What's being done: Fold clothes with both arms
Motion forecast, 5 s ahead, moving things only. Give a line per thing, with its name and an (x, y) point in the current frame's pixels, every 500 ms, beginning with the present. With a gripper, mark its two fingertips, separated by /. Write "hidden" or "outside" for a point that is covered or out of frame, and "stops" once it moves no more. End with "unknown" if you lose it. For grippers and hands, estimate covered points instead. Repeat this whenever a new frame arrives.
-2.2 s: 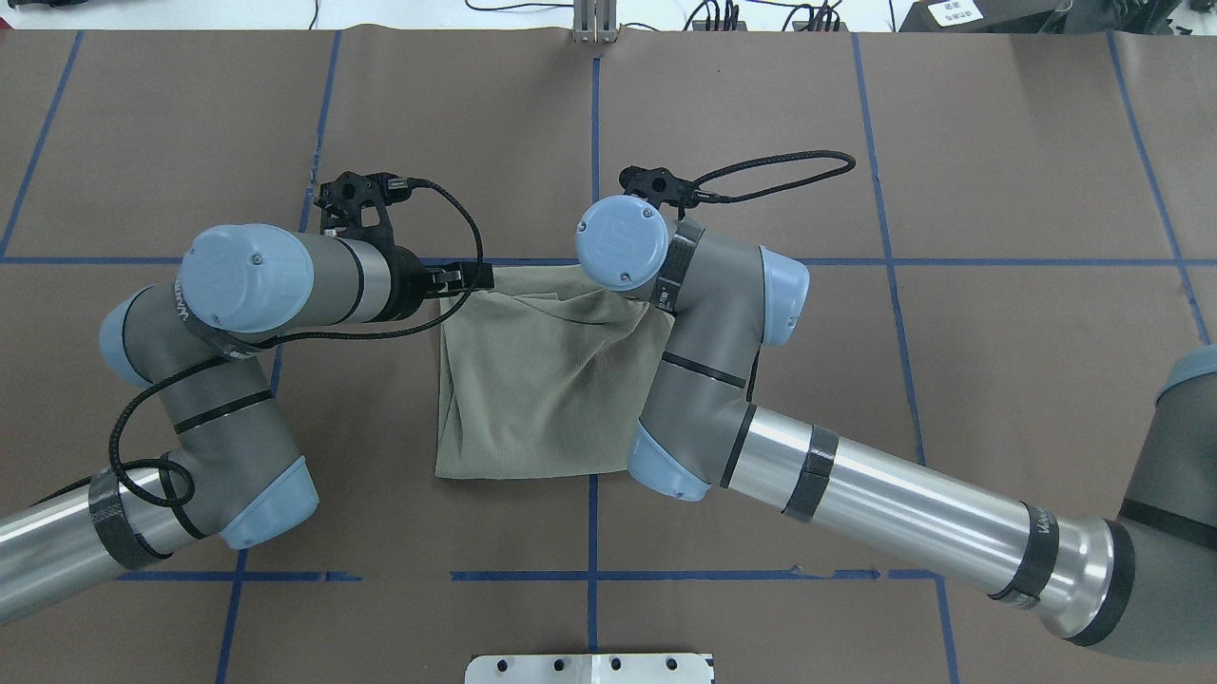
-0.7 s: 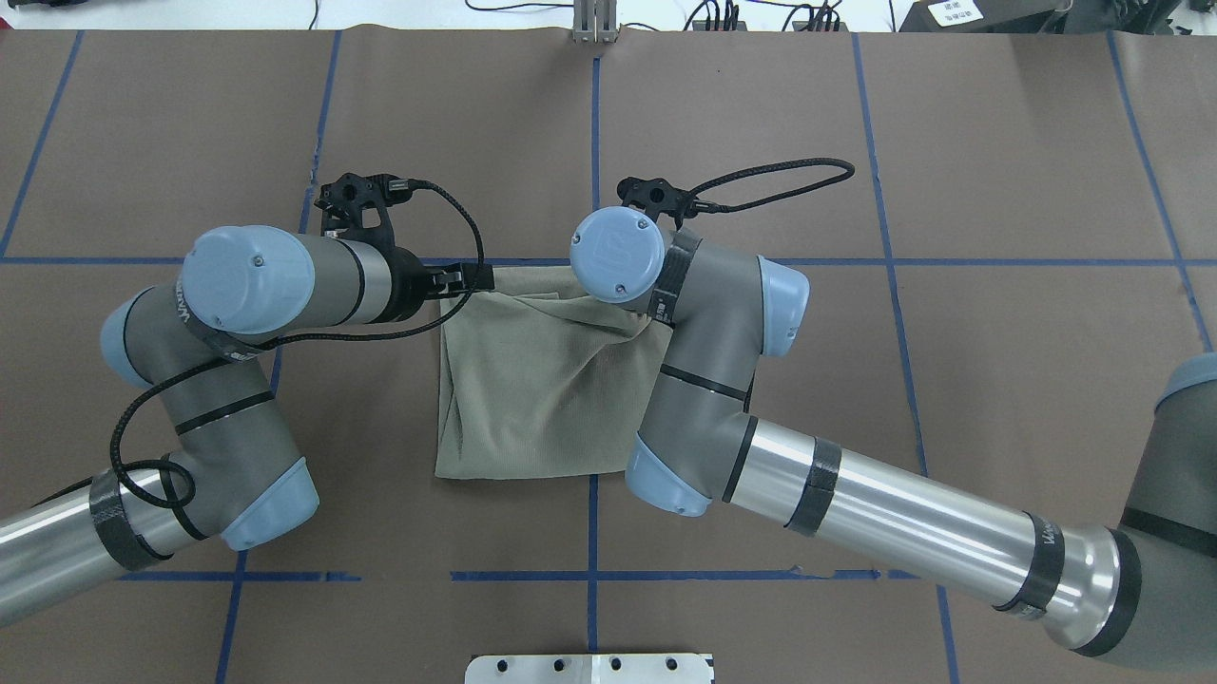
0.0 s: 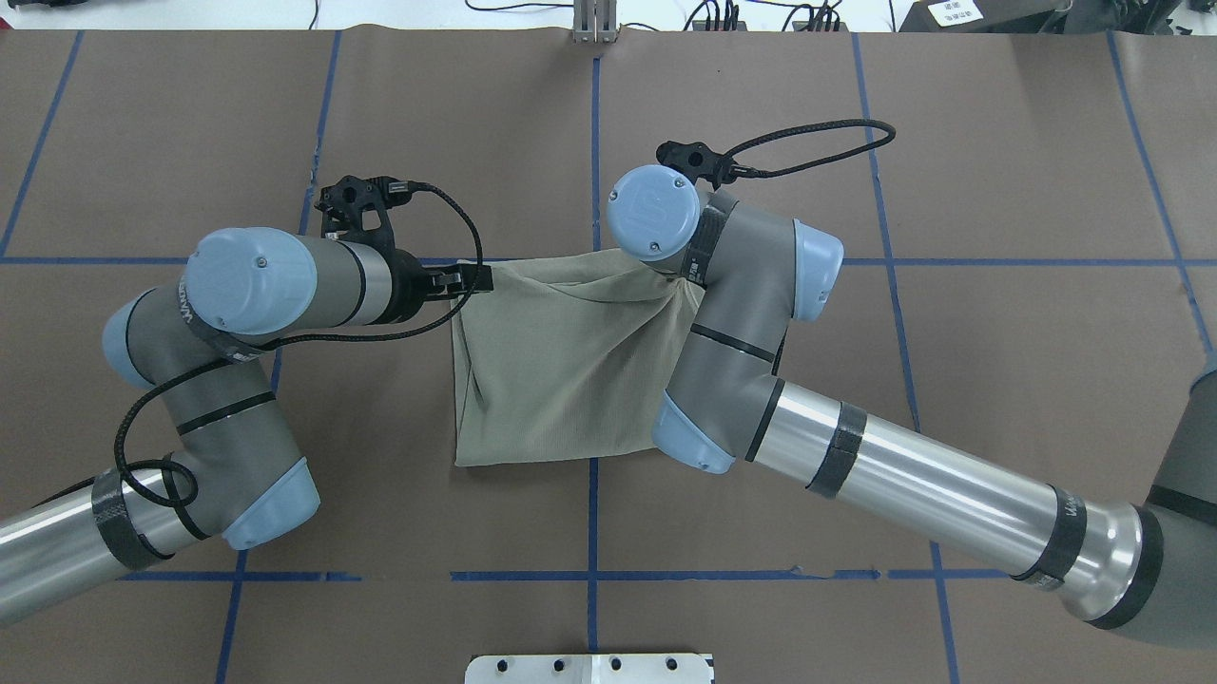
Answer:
olive green garment: (588, 357) (590, 355) (590, 355) (587, 354) (572, 345) (563, 340) stops
robot's left gripper: (422, 292)/(486, 283) (426, 302)/(489, 288) (453, 311)/(505, 289) (480, 299)/(486, 296) (456, 278)/(458, 277) (409, 258)/(441, 254) (194, 193)/(269, 216) outside outside outside outside
robot's right gripper: (684, 259)/(686, 259) (664, 227)/(711, 236) (676, 204)/(747, 213) (679, 203)/(751, 212) (687, 208)/(758, 217) (730, 199)/(803, 201) (929, 167)/(1010, 144) outside outside outside outside

